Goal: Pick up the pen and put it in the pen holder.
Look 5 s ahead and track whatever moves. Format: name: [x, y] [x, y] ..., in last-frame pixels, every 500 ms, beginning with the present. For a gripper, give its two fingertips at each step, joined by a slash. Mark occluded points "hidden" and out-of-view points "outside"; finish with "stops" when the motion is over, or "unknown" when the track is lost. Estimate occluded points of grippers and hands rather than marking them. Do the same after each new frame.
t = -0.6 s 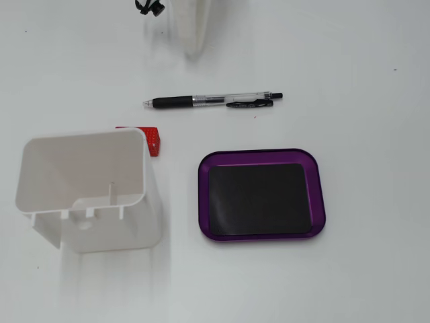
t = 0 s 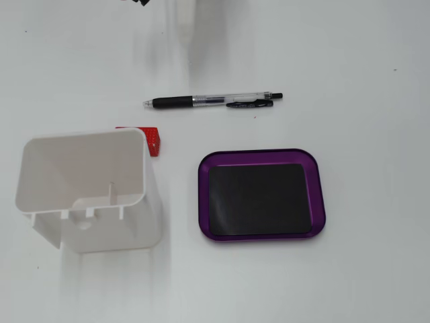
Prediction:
black and clear pen: [213, 100] [213, 100] [213, 100] [213, 100] [215, 98] [217, 85] [183, 51] [142, 54] [99, 142] [95, 192] [105, 182]
white robot gripper: [184, 42]/[187, 40] [204, 72]/[205, 58] [223, 102]/[223, 76] [206, 116]/[208, 88] [213, 113]/[214, 91] [223, 93]/[222, 80] [185, 56]/[187, 48] [135, 57]/[151, 51] [82, 146]/[118, 137] [82, 199]/[108, 196] [62, 167]/[110, 163]

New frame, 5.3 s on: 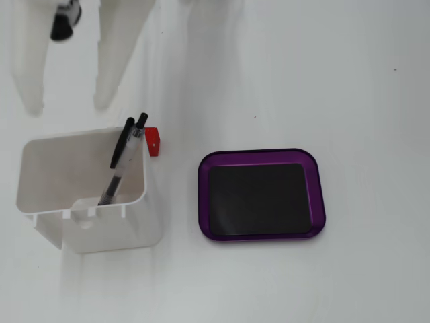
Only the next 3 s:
white robot gripper: [35, 114]/[101, 109] outside outside [176, 61]/[184, 58] [185, 55]/[193, 51] stops

